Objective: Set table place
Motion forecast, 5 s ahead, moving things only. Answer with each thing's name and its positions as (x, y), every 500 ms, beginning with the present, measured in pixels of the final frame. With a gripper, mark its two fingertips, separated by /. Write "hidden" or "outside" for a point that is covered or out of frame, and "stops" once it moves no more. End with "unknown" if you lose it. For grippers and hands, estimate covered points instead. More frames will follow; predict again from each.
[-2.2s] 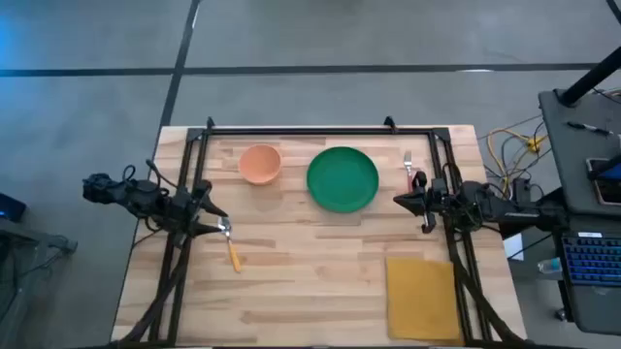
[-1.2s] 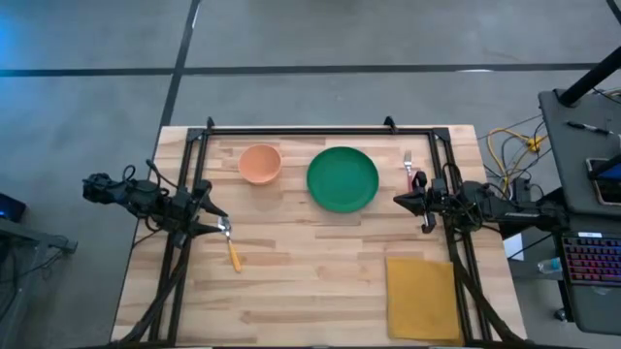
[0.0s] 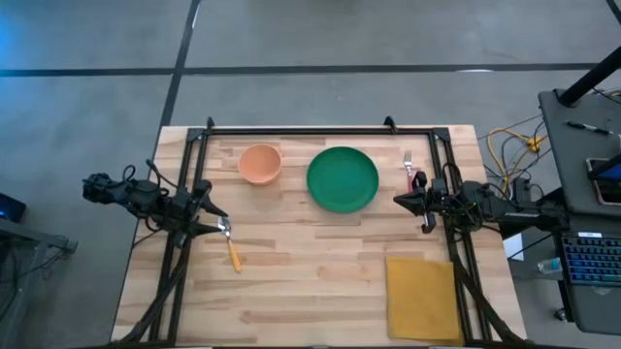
robot's left gripper: (227, 216)/(221, 229) (227, 216)/(221, 229) (227, 216)/(221, 229) (227, 216)/(221, 229) (226, 215)/(222, 229) (224, 213)/(220, 228) (222, 210)/(218, 225) (204, 194)/(198, 209) (192, 185)/(185, 199) (191, 185)/(183, 199) (206, 192)/(194, 203)
robot's right gripper: (393, 199)/(393, 199) (393, 199)/(393, 199) (393, 199)/(393, 199) (394, 198)/(394, 198) (396, 183)/(396, 183) (401, 178)/(401, 178) (395, 174)/(395, 174) stops

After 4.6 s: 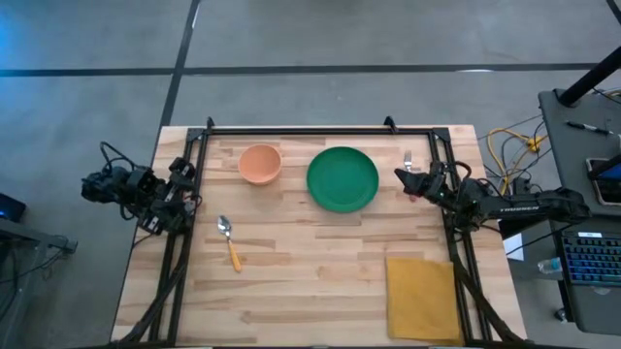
green plate: (343, 179) (343, 179) (343, 179) (343, 179) (343, 179) (345, 178) (347, 182) (345, 213) (337, 262) (331, 275) (326, 278)
robot's left gripper: (194, 186)/(186, 201) (204, 188)/(193, 198) (216, 171)/(208, 179) (217, 163)/(211, 169) (216, 160)/(211, 166) (218, 161)/(213, 166) (217, 159)/(213, 165) (220, 161)/(216, 168) (223, 164)/(219, 170) stops
robot's right gripper: (394, 170)/(394, 170) (394, 169)/(394, 169) (424, 146)/(424, 146) (399, 154)/(404, 153) (378, 165)/(385, 161) (367, 160)/(372, 155) (369, 164)/(370, 164) (365, 189)/(365, 189) (354, 233)/(354, 233) (348, 240)/(348, 240) (346, 244)/(346, 244)

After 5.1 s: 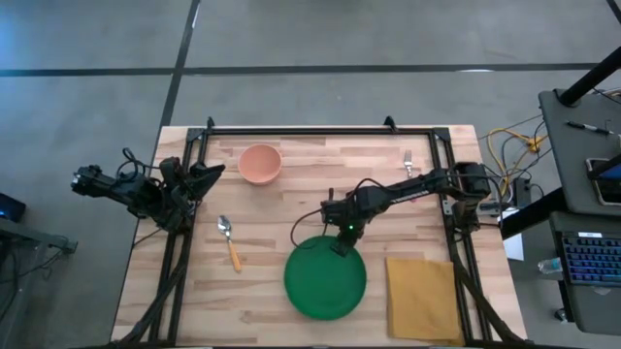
robot's left gripper: (225, 167)/(222, 173) (226, 168)/(223, 174) (227, 168)/(225, 175) (226, 165)/(225, 173) (220, 157)/(220, 163) (217, 153)/(218, 158) (219, 154)/(219, 159) (219, 155)/(220, 160) (220, 156)/(220, 161) stops
robot's right gripper: (346, 245)/(346, 245) (339, 244)/(343, 237) (327, 207)/(333, 200) (308, 184)/(315, 178) (301, 179)/(307, 173) (299, 170)/(305, 165) (324, 182)/(329, 177) (353, 214)/(355, 211) (351, 239)/(355, 231) (345, 247)/(348, 241) (339, 253)/(343, 248)

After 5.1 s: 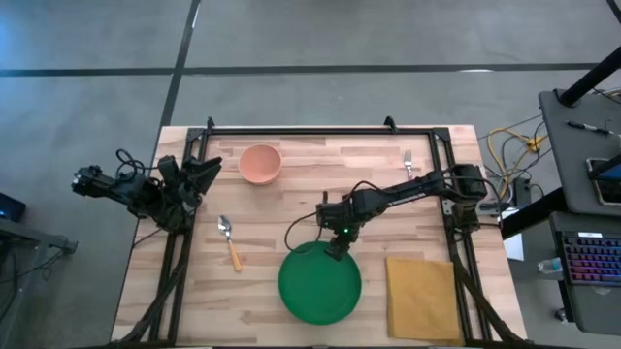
robot's left gripper: (222, 160)/(222, 166) (222, 160)/(222, 166) (220, 156)/(222, 162) (224, 159)/(225, 165) (233, 175)/(235, 178) (244, 188)/(244, 188) (254, 161)/(257, 166) (265, 176)/(266, 185) (265, 170)/(266, 179) (269, 175)/(269, 181) (274, 174)/(274, 174)
robot's right gripper: (338, 251)/(341, 246) (337, 249)/(340, 242) (324, 219)/(326, 214) (325, 196)/(328, 191) (329, 185)/(332, 179) (328, 168)/(331, 162) (363, 147)/(371, 139) (392, 149)/(404, 142) (384, 158)/(395, 151) stops

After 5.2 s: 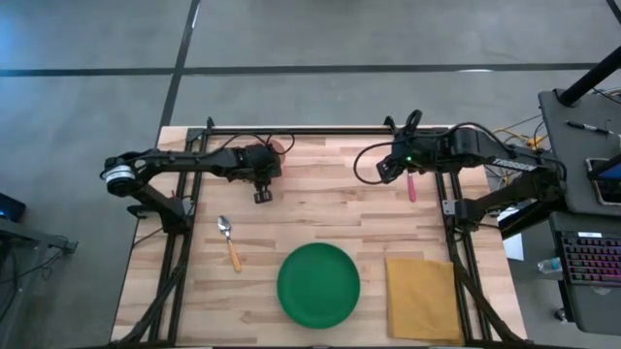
peach bowl: (265, 158) (266, 161) (280, 183) (300, 221) (317, 264) (316, 279) (319, 280) (322, 281) (324, 281) (321, 283) (317, 285)
robot's left gripper: (275, 174)/(275, 174) (277, 178)/(277, 179) (285, 198)/(285, 198) (307, 245)/(307, 245) (321, 291)/(321, 291) (323, 308)/(323, 308) (329, 307)/(329, 309) (325, 302)/(326, 307) (322, 293)/(323, 298) (310, 293)/(311, 298) (308, 287)/(310, 293)
robot's right gripper: (385, 161)/(397, 155) (384, 161)/(396, 156) (384, 166)/(396, 162) (393, 184)/(404, 177) (410, 208)/(421, 203) (410, 219)/(420, 213) stops

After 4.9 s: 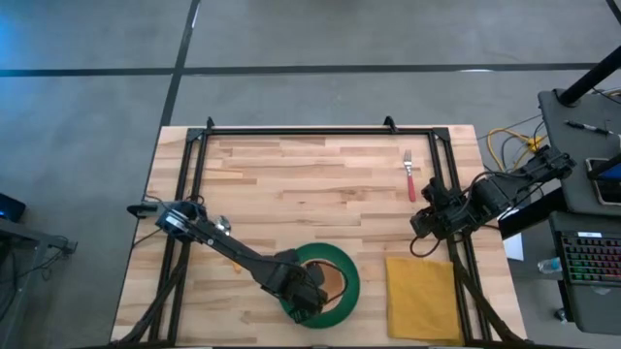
robot's left gripper: (307, 288)/(308, 294) (317, 272)/(319, 278) (318, 258)/(318, 264) (322, 233)/(322, 239) (328, 213)/(328, 218) (327, 211)/(326, 215) (308, 184)/(307, 187) (299, 159)/(299, 162) (306, 145)/(306, 148) stops
robot's right gripper: (414, 217)/(424, 211) (411, 217)/(419, 208) (407, 215)/(414, 206) (404, 214)/(413, 206) (412, 198)/(423, 193) (408, 184)/(419, 181) (408, 181)/(419, 178) (405, 180)/(416, 177) stops

